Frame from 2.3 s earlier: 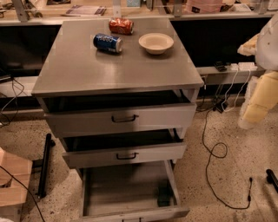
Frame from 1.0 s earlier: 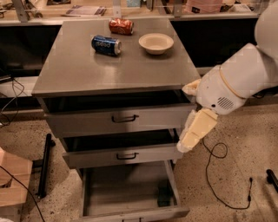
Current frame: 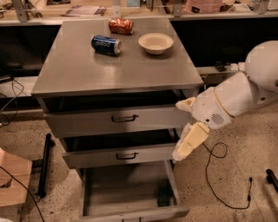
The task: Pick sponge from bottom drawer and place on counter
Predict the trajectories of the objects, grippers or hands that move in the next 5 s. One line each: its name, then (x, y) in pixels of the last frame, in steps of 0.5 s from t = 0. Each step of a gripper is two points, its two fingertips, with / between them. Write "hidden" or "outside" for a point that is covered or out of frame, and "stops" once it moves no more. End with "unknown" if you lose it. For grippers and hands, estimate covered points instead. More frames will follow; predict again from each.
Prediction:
robot gripper: (176, 104)/(175, 158) (173, 125)/(172, 171) (174, 142)/(172, 183) (174, 152)/(173, 189) (169, 154)/(167, 191) (161, 159)/(158, 197) (160, 162)/(156, 200) (160, 163)/(155, 201) (163, 169)/(156, 206) (165, 171)/(158, 206) (168, 171)/(159, 206)

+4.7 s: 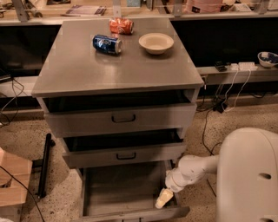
robot gripper: (166, 172)/(158, 207) (168, 171)/(160, 205) (167, 170)/(159, 204) (164, 168)/(159, 202) (160, 166)/(158, 199) (161, 167)/(159, 200) (162, 170)/(160, 202) (164, 171)/(162, 203) (162, 173)/(162, 204) (160, 175)/(161, 205) (159, 179)/(160, 206)

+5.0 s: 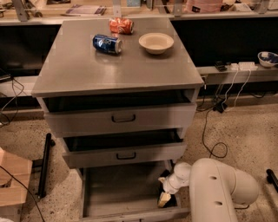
green and yellow sponge: (164, 197) (163, 197) (162, 197) (161, 196) (158, 193) (151, 188) (143, 180) (138, 181) (137, 186) (137, 186) (134, 183)
robot gripper: (159, 179)/(160, 206) (157, 182)/(158, 203) (154, 184)/(155, 196) (152, 184)/(152, 189) (148, 181)/(149, 184) (142, 177)/(143, 180) (135, 169)/(135, 172) (129, 170)/(129, 173) (128, 174)/(128, 177) (127, 174)/(127, 177) (124, 173)/(124, 176)

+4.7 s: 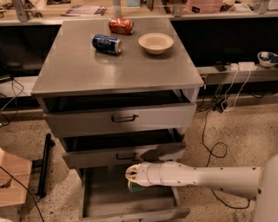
green and yellow sponge: (136, 184) (133, 183) (131, 179) (128, 174) (126, 161) (122, 144) (116, 122) (112, 107) (116, 99) (122, 84) (131, 63)
robot gripper: (126, 173)/(126, 176) (123, 173)/(123, 176) (120, 171)/(121, 174) (117, 167)/(118, 171) (113, 154)/(114, 158) (107, 137)/(109, 142) (97, 118)/(101, 124) (90, 105)/(94, 110) (93, 97)/(98, 103) (99, 81)/(104, 87) (108, 57)/(113, 64)

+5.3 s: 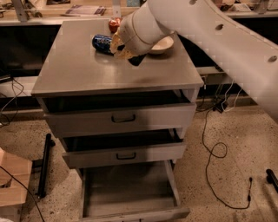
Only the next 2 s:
green and yellow sponge: (133, 54) (137, 57) (140, 60) (142, 63) (144, 67)
robot gripper: (111, 49)/(116, 56) (116, 52)/(122, 59) (117, 53)/(124, 63) (117, 55)/(125, 69) (116, 56)/(126, 75)

